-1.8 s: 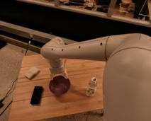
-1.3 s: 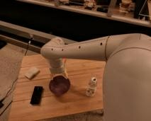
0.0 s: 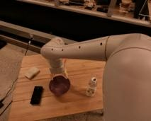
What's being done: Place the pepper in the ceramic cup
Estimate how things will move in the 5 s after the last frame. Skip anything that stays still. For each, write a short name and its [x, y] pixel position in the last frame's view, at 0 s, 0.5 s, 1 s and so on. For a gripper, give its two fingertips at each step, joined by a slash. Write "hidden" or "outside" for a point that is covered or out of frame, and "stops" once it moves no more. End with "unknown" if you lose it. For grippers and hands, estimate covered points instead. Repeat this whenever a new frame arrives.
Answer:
robot's right gripper: [52, 80]/[67, 78] [52, 79]/[67, 78] [53, 77]/[68, 75] [55, 69]/[69, 68] [57, 67]/[70, 66] [55, 67]/[68, 65] [55, 66]/[67, 64] [55, 65]/[67, 63] [55, 66]/[67, 63] [59, 66]/[64, 65] [63, 63]/[63, 63]

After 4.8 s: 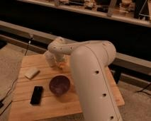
orange pepper: [62, 64] [63, 60] [61, 55] [56, 52] [50, 53] [49, 55] [51, 57] [53, 56] [52, 52] [50, 54] [49, 56]
robot's right gripper: [62, 65]/[63, 65] [63, 60]/[64, 60] [62, 54]/[63, 54] [57, 49]/[58, 49] [50, 51]/[52, 51] [44, 56]/[45, 56] [52, 59]/[53, 60] [54, 56]/[55, 56] [53, 53]/[54, 54] [51, 56]/[52, 56] [50, 57]/[51, 57]

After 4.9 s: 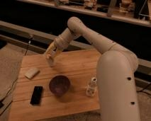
orange pepper: [49, 56] [49, 55] [49, 54] [50, 54] [50, 54] [50, 54] [50, 54] [50, 54] [53, 48] [51, 47] [49, 54]
robot's right gripper: [50, 57]/[51, 57] [49, 56]/[50, 57] [50, 55]/[51, 55] [49, 56]/[50, 56] [49, 55]/[51, 57] [48, 55]/[52, 57] [48, 55]/[52, 57] [48, 55]/[52, 57] [48, 44]/[62, 48] [42, 43]/[58, 48] [43, 46]/[58, 51]

